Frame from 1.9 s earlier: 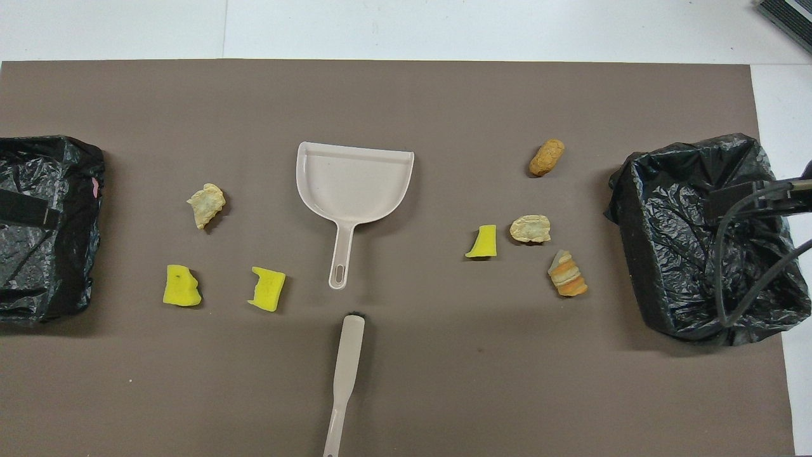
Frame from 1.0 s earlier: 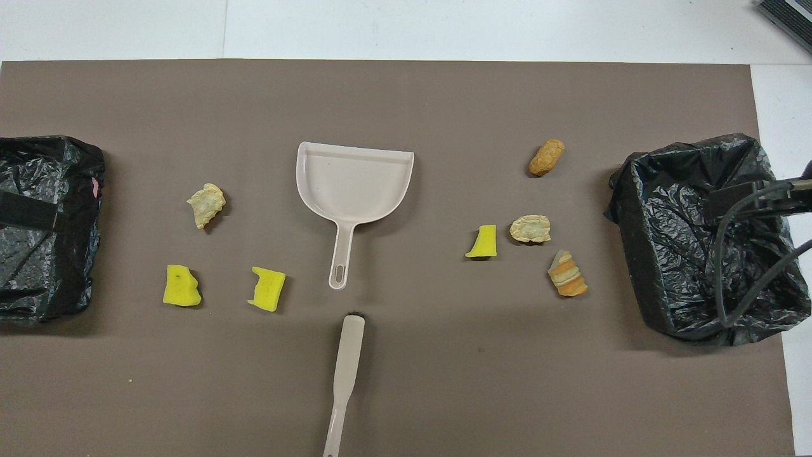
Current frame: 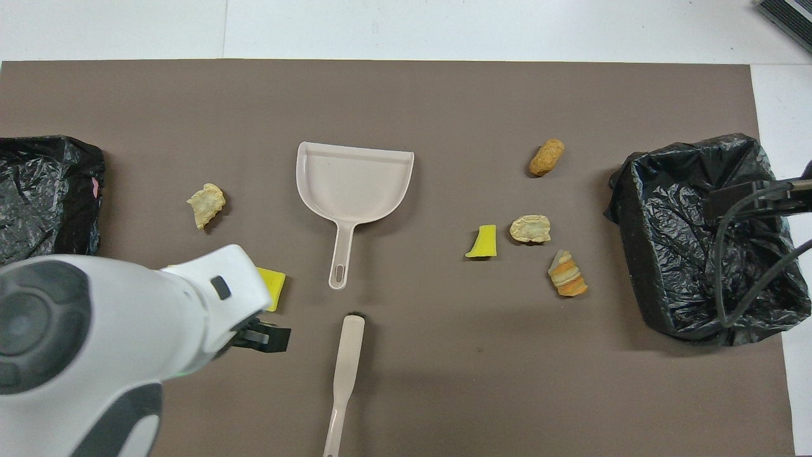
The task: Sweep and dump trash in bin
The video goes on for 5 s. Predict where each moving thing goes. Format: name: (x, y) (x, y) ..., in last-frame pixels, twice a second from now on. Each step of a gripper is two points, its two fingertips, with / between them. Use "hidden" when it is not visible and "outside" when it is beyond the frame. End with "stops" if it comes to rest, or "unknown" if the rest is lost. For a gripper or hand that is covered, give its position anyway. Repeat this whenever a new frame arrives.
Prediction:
beige hand brush: (344, 385) (344, 385) (344, 385) (344, 385) (349, 386) (308, 358) (237, 309) (166, 266) (135, 201) (144, 203) (144, 228)
yellow and green sponge piece: (266, 288) (266, 288) (266, 288) (266, 288) (266, 288) (266, 288) (227, 260) stops
robot's left gripper: (271, 331)/(207, 316) (351, 394)/(295, 376) (355, 438)/(308, 418) (349, 442)/(312, 426) (336, 435)/(323, 430) (304, 405)/(290, 402) (237, 353)/(222, 351) (165, 314)/(149, 312) (119, 238)/(104, 231) (114, 232)/(104, 222) (113, 260)/(104, 249)
robot's right gripper: (782, 207)/(709, 210) (782, 207)/(709, 210) (782, 207)/(709, 210) (781, 208)/(709, 211) (773, 209)/(702, 215) (639, 203)/(580, 214) (518, 202)/(467, 212) (421, 227)/(370, 230) (376, 242)/(329, 244) (355, 244)/(337, 245) (363, 240)/(347, 242)

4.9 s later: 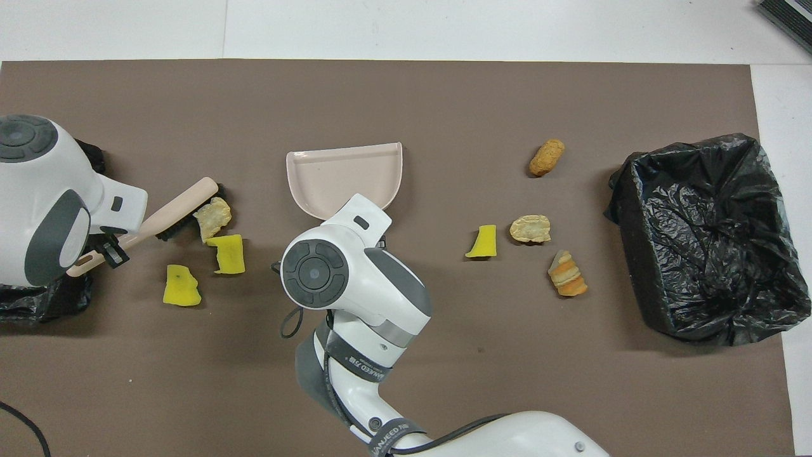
beige dustpan: (346, 193) (351, 189) (367, 195) (372, 199) (376, 208) (377, 212) (375, 226) (370, 242) (364, 249) (359, 247) (357, 240)
beige hand brush: (147, 226) (132, 234) (107, 272) (108, 308) (154, 324) (181, 287) (202, 270) (213, 270) (240, 276) (310, 296) (313, 279)
pale pastry chunk: (212, 217) (209, 216) (209, 216) (209, 216) (210, 216) (216, 214) (230, 213) (245, 213) (274, 220) (353, 230) (355, 221)
yellow sponge piece: (181, 286) (181, 286) (181, 286) (181, 286) (184, 283) (210, 262) (234, 252) (248, 252) (275, 258) (344, 263) (347, 253)
yellow and green sponge piece: (228, 254) (232, 255) (232, 255) (232, 255) (234, 256) (249, 260) (261, 263) (269, 265) (292, 274) (355, 280) (356, 271)
robot's left gripper: (114, 256)/(105, 245) (101, 269)/(90, 259) (94, 314)/(77, 311) (117, 348)/(99, 351) (177, 356)/(162, 364) (201, 310)/(187, 316) (213, 306)/(198, 308) (217, 308)/(202, 308) (242, 313)/(228, 313) (309, 336)/(295, 333) (310, 320)/(296, 318)
robot's right gripper: (358, 241)/(342, 243) (379, 237)/(364, 245) (417, 230)/(406, 242) (427, 233)/(417, 245) (437, 244)/(423, 261) (443, 256)/(433, 268) (446, 252)/(438, 266) (448, 245)/(446, 261) (434, 245)/(433, 261) (426, 242)/(426, 258) (425, 237)/(424, 252)

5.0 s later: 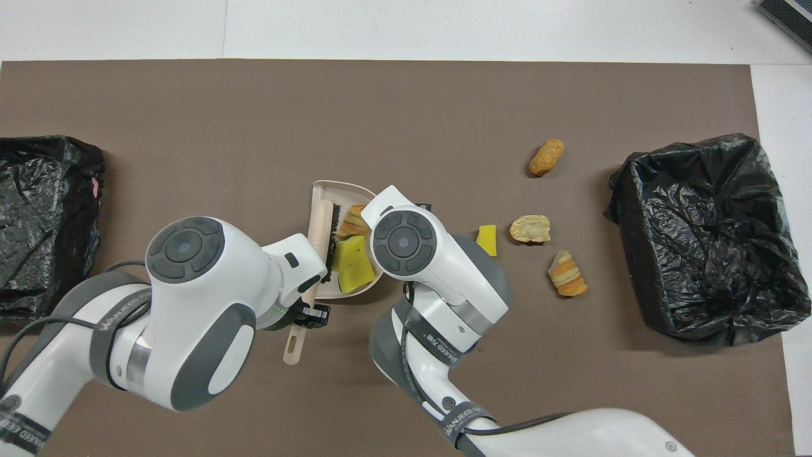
beige dustpan: (357, 240) (369, 220) (420, 213) (493, 203) (617, 196) (726, 209) (767, 233) (779, 239) (724, 209) (629, 173) (522, 163)
beige hand brush: (313, 278) (297, 282) (314, 321) (344, 368) (364, 397) stops
pale pastry chunk: (355, 221) (367, 203) (418, 193) (489, 183) (603, 174) (681, 184) (672, 205) (668, 219) (671, 221) hidden hidden
yellow sponge piece: (348, 253) (343, 231) (396, 225) (471, 218) (589, 212) (682, 223) (703, 242) (716, 254) hidden (716, 254) hidden
yellow and green sponge piece: (357, 270) (359, 255) (416, 248) (494, 240) (616, 235) (709, 246) (726, 264) (718, 278) (690, 282) (690, 282) hidden
robot's left gripper: (309, 320)/(294, 318) (297, 324)/(282, 322) (314, 348)/(298, 348) (353, 416)/(338, 416) (375, 450)/(360, 452) (374, 448)/(360, 449) (386, 439)/(353, 440) (376, 350)/(320, 349) (286, 277)/(220, 267) (175, 246)/(99, 238) (127, 219)/(52, 207)
robot's right gripper: (425, 236)/(425, 251) (437, 221)/(436, 237) (479, 207)/(478, 223) (573, 191)/(575, 208) (709, 166)/(711, 184) outside outside outside outside (722, 239)/(704, 252) (567, 240)/(549, 247)

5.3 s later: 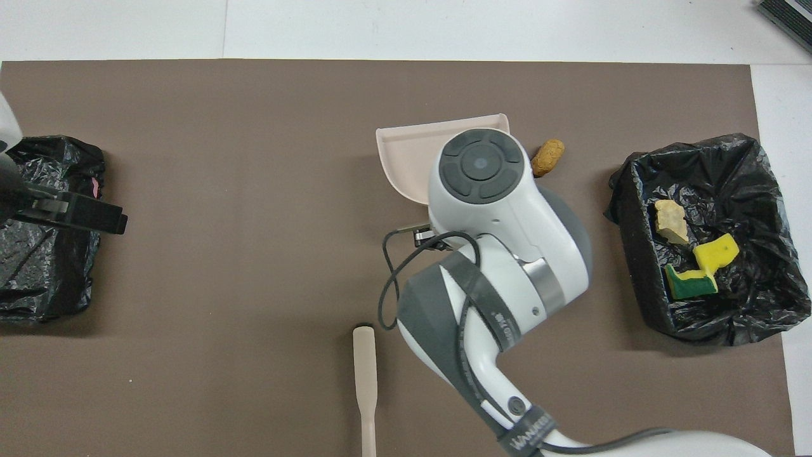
beige dustpan: (448, 169) (378, 179) stops
beige hand brush: (367, 401) (367, 401) (367, 401) (367, 401) (367, 401) (367, 401) (367, 401) (368, 401) (383, 392) (444, 360) (532, 312)
robot's left gripper: (118, 223)/(42, 211) (114, 222)/(38, 211) (114, 222)/(37, 211) (112, 222)/(36, 211) (112, 222)/(36, 211) (113, 220)/(37, 209) (193, 202)/(124, 186) (344, 204)/(288, 193) (390, 225)/(342, 216) (392, 238)/(348, 229) (378, 241)/(362, 238)
robot's right gripper: (471, 241)/(452, 244) (388, 239)/(371, 240) (383, 241)/(365, 242) (389, 249)/(338, 251) (384, 317)/(333, 320) (381, 395)/(332, 393) (394, 445)/(351, 441) (385, 453)/(354, 450) (378, 445)/(364, 444) (437, 411)/(423, 407) (540, 347)/(525, 345)

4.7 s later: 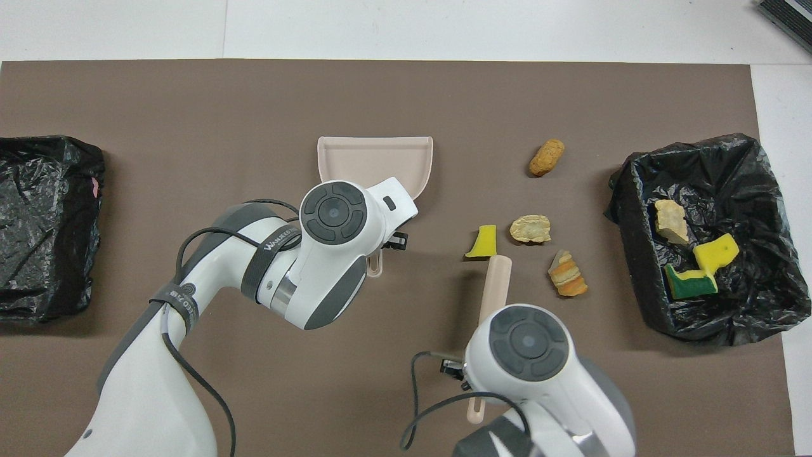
beige dustpan: (374, 185) (379, 183) (367, 188) (368, 215) (373, 237) (379, 241) (383, 246) stops
beige hand brush: (488, 335) (572, 290) (595, 320) (555, 301) (511, 287) (548, 262) (506, 259) (443, 266) (436, 256) (511, 226) (572, 197)
small yellow sponge wedge: (483, 242) (483, 242) (483, 242) (483, 242) (470, 247) (469, 248) (467, 249) (418, 270) (383, 276) stops
pale oval pastry piece: (530, 228) (530, 228) (530, 228) (516, 216) (486, 201) (485, 201) (470, 202) (415, 203) (390, 211) (398, 215) (403, 217)
striped croissant piece: (567, 274) (567, 274) (567, 274) (530, 254) (493, 241) (496, 241) (490, 242) hidden (400, 262) (405, 260) (409, 259)
robot's left gripper: (387, 240)/(353, 234) (373, 240)/(357, 237) (338, 252)/(323, 242) (312, 258)/(304, 243) (311, 267)/(306, 251) (312, 269)/(308, 253) (313, 275)/(309, 259) (311, 279)/(308, 263) (312, 278)/(308, 262) (314, 276)/(310, 260) (317, 274)/(313, 257)
robot's right gripper: (484, 385)/(469, 381) (580, 332)/(565, 330) (599, 364)/(585, 361) (561, 347)/(547, 345) (521, 332)/(507, 332) (562, 305)/(548, 306) (524, 295)/(510, 297) (454, 318)/(441, 320) (433, 314)/(419, 316) (494, 292)/(479, 293) (611, 233)/(596, 237)

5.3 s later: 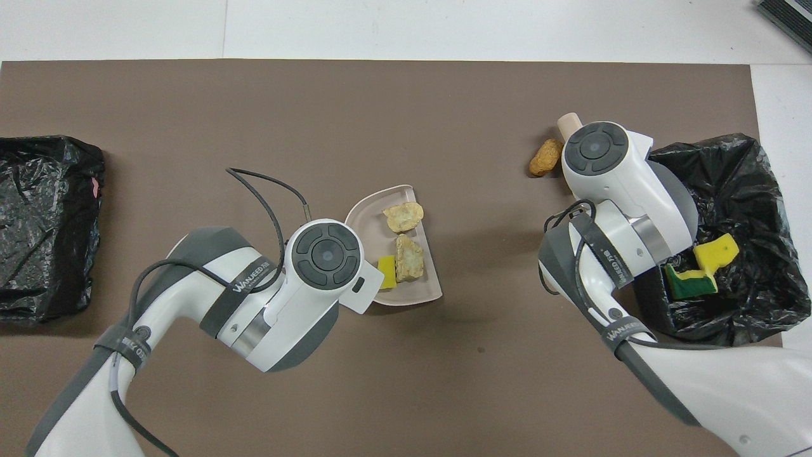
beige dustpan: (384, 248) (384, 248) (380, 248) (373, 249) (362, 246) (287, 219) (155, 194) (25, 198) hidden hidden hidden
beige hand brush: (596, 182) (517, 206) (452, 239) (427, 255) (446, 260) (410, 299) (367, 338) (362, 348) stops
small yellow sponge wedge: (384, 273) (384, 273) (380, 276) (372, 280) (359, 274) (280, 246) (144, 224) (10, 232) hidden hidden hidden
pale oval pastry piece: (403, 217) (403, 217) (387, 228) (361, 246) (348, 246) (269, 219) (132, 196) (1, 201) hidden hidden (3, 168)
striped croissant piece: (409, 259) (409, 259) (401, 261) (391, 265) (382, 264) (306, 237) (172, 213) (41, 220) hidden hidden (3, 221)
brown nugget: (547, 157) (484, 189) (420, 218) (384, 231) (373, 226) (298, 197) (162, 172) (24, 177) (11, 191) (8, 195) (29, 173)
robot's left gripper: (317, 274)/(313, 258) (316, 274)/(313, 258) (316, 274)/(313, 258) (307, 270)/(304, 254) (296, 261)/(296, 245) (228, 227)/(228, 210) (67, 210)/(64, 192) outside outside outside outside
robot's right gripper: (620, 214)/(607, 220) (538, 236)/(526, 242) (474, 271)/(462, 276) (441, 295)/(429, 299) (480, 292)/(466, 295) (423, 344)/(408, 345) (375, 389)/(361, 391) (375, 390)/(354, 391) (401, 357)/(348, 357) (480, 281)/(426, 284) (584, 229)/(529, 246)

